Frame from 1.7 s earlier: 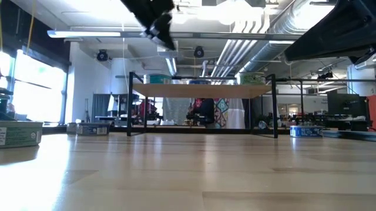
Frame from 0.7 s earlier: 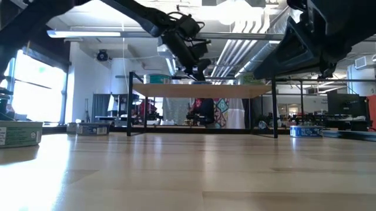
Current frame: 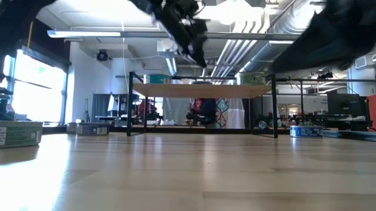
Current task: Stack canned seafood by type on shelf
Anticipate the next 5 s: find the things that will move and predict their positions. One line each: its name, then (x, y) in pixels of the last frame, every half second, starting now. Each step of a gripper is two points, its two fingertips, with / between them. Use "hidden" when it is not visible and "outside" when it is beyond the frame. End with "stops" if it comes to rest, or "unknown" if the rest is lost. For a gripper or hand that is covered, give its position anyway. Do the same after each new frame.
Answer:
robot's left gripper: (204, 68)/(205, 68) (224, 25)/(224, 25) (204, 45)/(205, 44) (169, 54)/(169, 53) (161, 43)/(161, 43) (160, 43)/(160, 42) (159, 42)/(158, 41) (159, 42)/(158, 41) (160, 36)/(159, 35) stops
robot's right gripper: (273, 68)/(273, 68) outside outside (340, 126)/(337, 120) (310, 123)/(311, 116) (310, 114)/(310, 114) (310, 114)/(310, 114) (341, 117)/(341, 117) (326, 101)/(326, 101) (303, 100)/(303, 100) (303, 115)/(303, 115)

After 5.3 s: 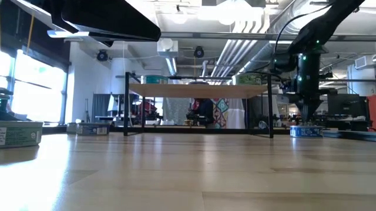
blue tuna can: (307, 131) (324, 132) (337, 133) (333, 133) (332, 133) (332, 133) (303, 134) (268, 136) (232, 137) stops
robot's left gripper: (160, 35)/(160, 34) (160, 33)/(160, 32) (161, 31)/(161, 30) (161, 31)/(161, 30) (162, 31)/(162, 30) (164, 26)/(164, 25) (164, 25)/(164, 24) (166, 22)/(165, 21) (168, 18)/(168, 17) (203, 59)/(203, 55) (232, 114)/(231, 120)
robot's right gripper: (306, 122)/(306, 122) (329, 128)/(329, 128) (339, 128)/(339, 128) (330, 121)/(330, 121) (319, 108)/(319, 108) (340, 117)/(340, 117) (339, 129)/(339, 129) (300, 130)/(300, 130) (231, 67)/(231, 67) (275, 67)/(275, 67) (280, 79)/(280, 79)

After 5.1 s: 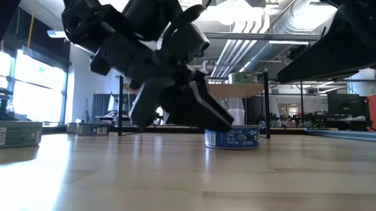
blue tuna can: (232, 137) (226, 138) (208, 108) (200, 53) (197, 59) (193, 72) (192, 76) (191, 79) stops
robot's left gripper: (231, 123)/(229, 130) (222, 136)/(222, 136) (206, 91)/(206, 91) (199, 27)/(199, 27) (202, 44)/(202, 44) (195, 63)/(195, 63) (195, 66)/(195, 66) (195, 68)/(196, 70) (189, 41)/(191, 43) (168, 10)/(169, 7) (128, 7)/(126, 3)
robot's right gripper: (280, 79)/(280, 79) (279, 78)/(279, 78) (279, 78)/(279, 78) (277, 77)/(277, 77) (276, 76)/(276, 76) (265, 79)/(265, 79) (264, 80)/(264, 80) (264, 80)/(264, 80) (264, 80)/(264, 80) (265, 81)/(265, 81) (273, 75)/(271, 85)

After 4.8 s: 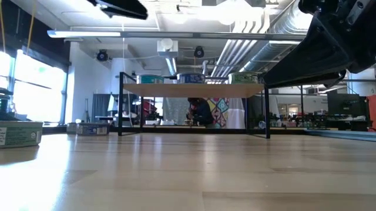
teal can with white label: hidden hidden hidden hidden hidden hidden hidden hidden hidden (355, 150) (310, 147)
robot's left gripper: (149, 17)/(148, 14) outside (30, 41)/(28, 39) (43, 91)/(39, 88) (71, 95)/(79, 95) (70, 115)/(77, 122) (65, 122)/(71, 127) (75, 100)/(78, 101) (122, 30)/(120, 20) (137, 41)/(138, 33) (143, 16)/(139, 1)
robot's right gripper: (265, 81)/(265, 85) (299, 40)/(278, 65) (246, 48)/(246, 63) (245, 59)/(246, 72) (238, 62)/(241, 74) (222, 73)/(229, 80) (207, 77)/(215, 86) (240, 60)/(242, 70) outside outside (215, 133)/(215, 133)

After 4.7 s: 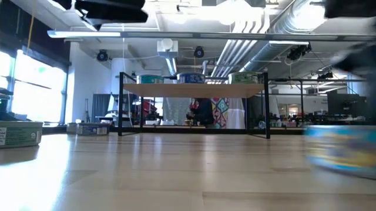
teal can with white label: (355, 150) (281, 144) (206, 138) (178, 136) (181, 136) (173, 136) (173, 116) (171, 76) (165, 36) (160, 16) (159, 58)
robot's left gripper: (148, 19)/(146, 7) (119, 18)/outside (125, 46)/(125, 33) (173, 108)/(171, 113) (173, 137)/(170, 144) (170, 132)/(170, 132) (178, 94)/(178, 94) (182, 65)/(182, 65) outside (164, 2)/(164, 2) (164, 49)/(164, 49)
robot's right gripper: (368, 137)/(366, 137) (173, 112)/(173, 112) (207, 54)/(207, 54) (255, 40)/(255, 40) (259, 45)/(259, 45) (306, 51)/(306, 51) (336, 48)/(336, 48) (324, 43)/(324, 43) stops

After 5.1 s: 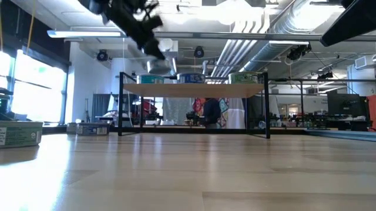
teal can with white label: (159, 67) (156, 73) (154, 78) stops
robot's left gripper: (164, 58)/(164, 58) (159, 75)/(159, 75) (161, 71)/(161, 71) (160, 73)/(160, 73) (159, 72)/(160, 74) (155, 57)/(156, 59) (158, 57)/(158, 55) (132, 40)/(130, 36) (131, 58)/(130, 56) (116, 50)/(114, 46) (75, 49)/(75, 49)
robot's right gripper: (324, 43)/(324, 43) (324, 43)/(324, 43) (325, 45)/(325, 45) (324, 44)/(324, 44) (324, 44)/(324, 44) (321, 42)/(321, 42) (299, 39)/(299, 39) (276, 39)/(276, 40) (294, 40)/(290, 50) (268, 54)/(267, 62) (239, 69)/(243, 74)

